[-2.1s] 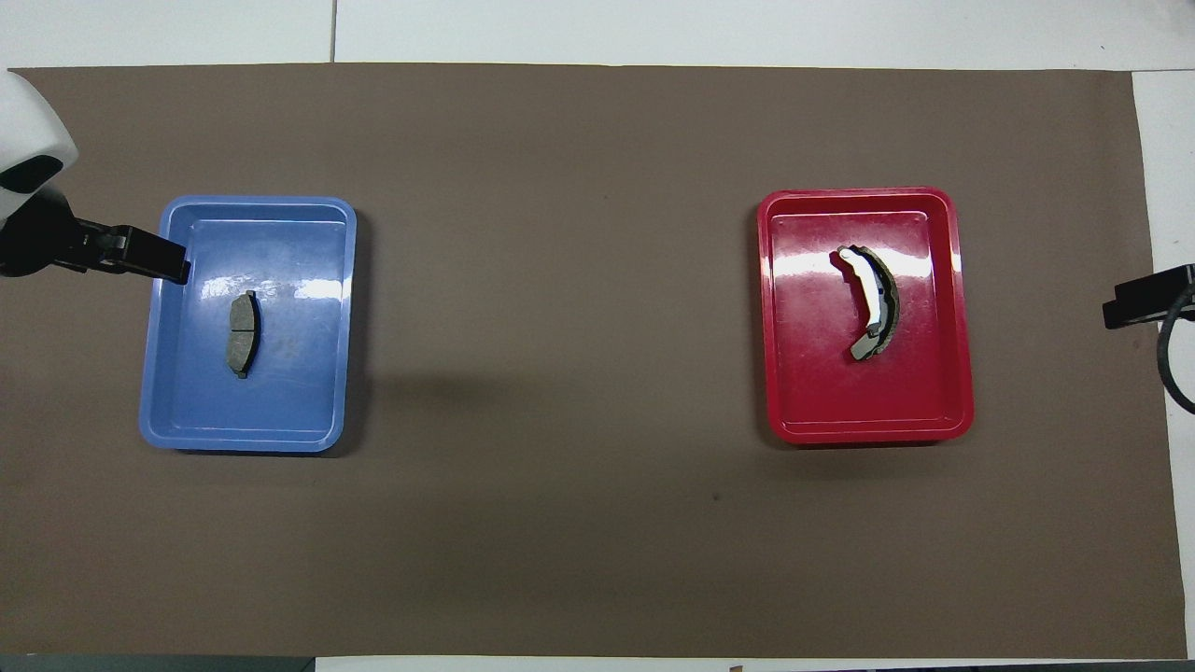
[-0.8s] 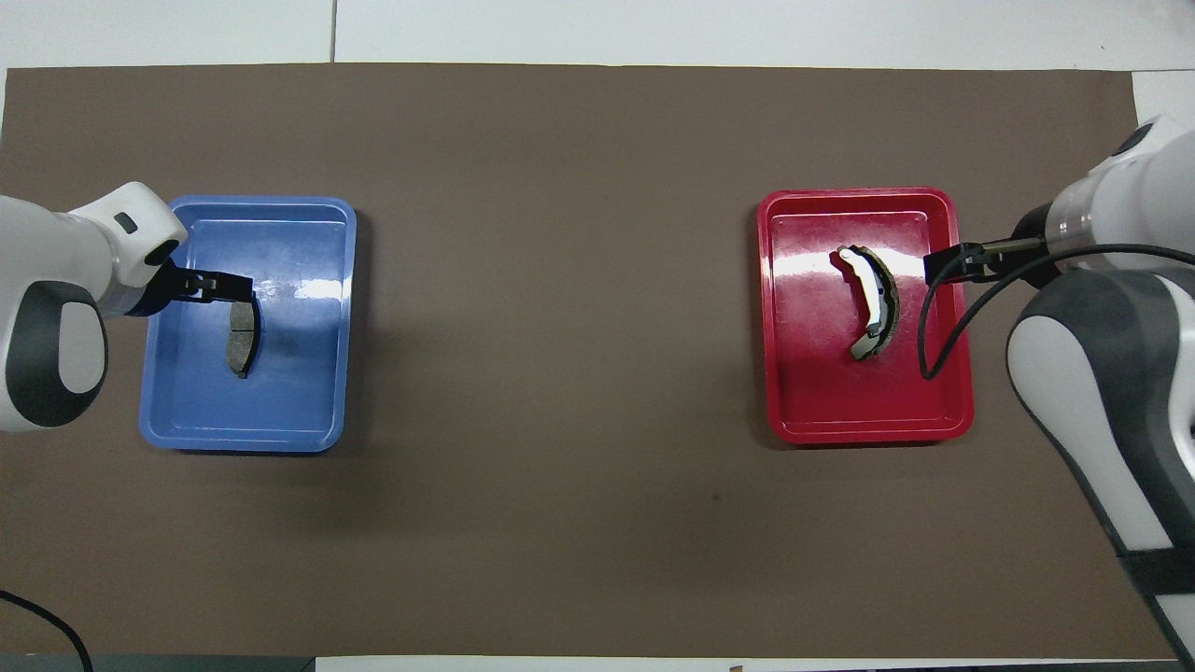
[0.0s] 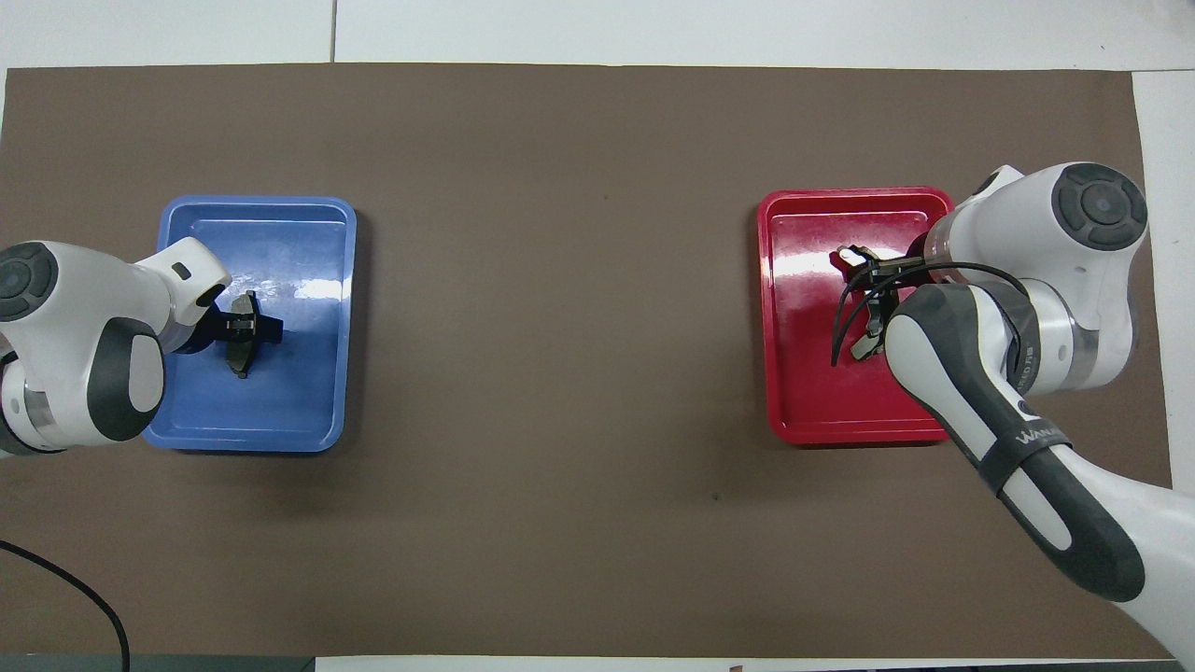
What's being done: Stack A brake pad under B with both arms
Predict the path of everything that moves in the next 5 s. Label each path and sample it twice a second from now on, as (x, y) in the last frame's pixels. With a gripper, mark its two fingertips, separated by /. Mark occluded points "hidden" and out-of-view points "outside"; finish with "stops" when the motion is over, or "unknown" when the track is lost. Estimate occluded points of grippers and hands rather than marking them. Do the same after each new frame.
small dark grey brake pad: (243, 334) (243, 334) (239, 329) (307, 270) hidden hidden hidden hidden hidden (627, 334) (627, 334)
curved brake shoe: (870, 301) (870, 301) (870, 301) (870, 301) (887, 282) (905, 267) (917, 259) (917, 259) (917, 259) (915, 260) (850, 267)
robot's left gripper: (271, 332)/(208, 332) (257, 332)/(228, 333) (253, 327)/(225, 327) (301, 262)/(269, 260) (500, 299)/(466, 299) (625, 346)/(596, 348) (645, 338)/(617, 341) (641, 333)/(614, 336) (642, 323)/(602, 327) (633, 293)/(568, 300) (532, 263)/(452, 269)
robot's right gripper: (921, 277)/(856, 283) (900, 290)/(845, 295) (897, 297)/(850, 301) (891, 302)/(862, 304) (907, 281)/(876, 284) (927, 264)/(893, 268) (943, 257)/(908, 263) (943, 257)/(908, 263) (943, 257)/(908, 263) (942, 257)/(907, 263) (880, 266)/(844, 270)

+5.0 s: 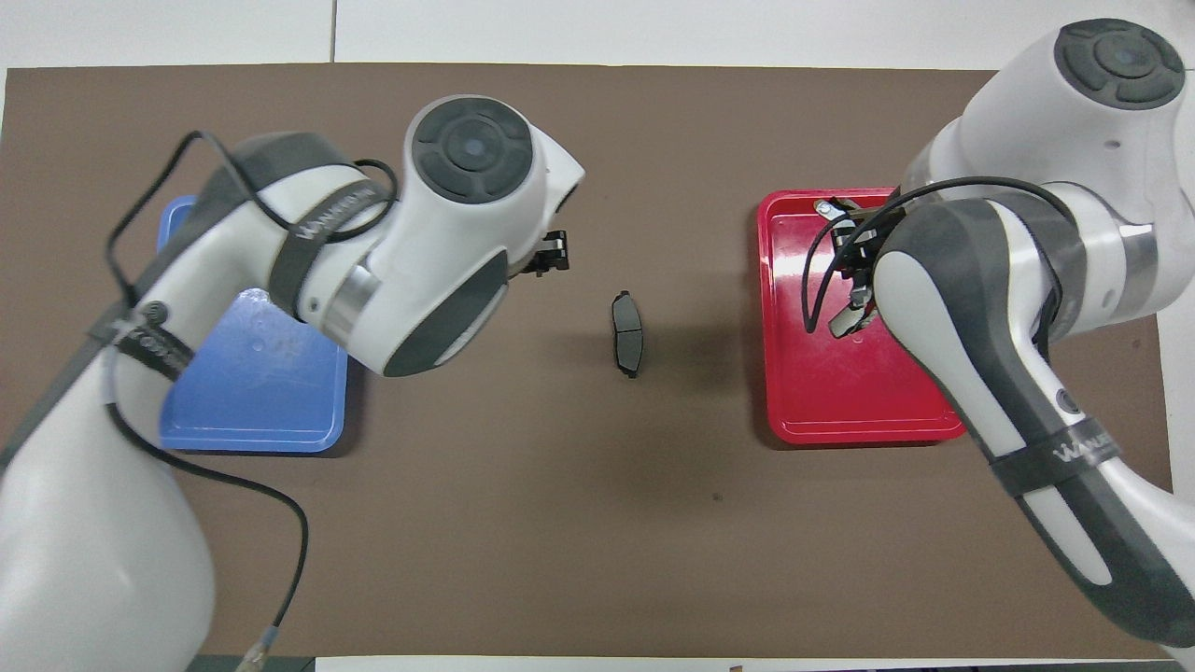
curved brake shoe: (853, 267) (715, 288) (643, 315) (637, 328) (632, 336) stops
robot's left gripper: (536, 264)/(456, 270) (264, 232)/(165, 236) (127, 254)/(18, 260) (141, 258)/(32, 263) (144, 262)/(35, 267) stops
robot's right gripper: (882, 266)/(847, 269) (733, 286)/(698, 288) (662, 313)/(631, 314) (661, 326)/(632, 327) (655, 335)/(626, 337) (657, 338)/(625, 341) (685, 314)/(617, 319) (891, 285)/(805, 293) (1128, 328)/(1026, 332) outside/(1106, 356) outside/(1109, 332)

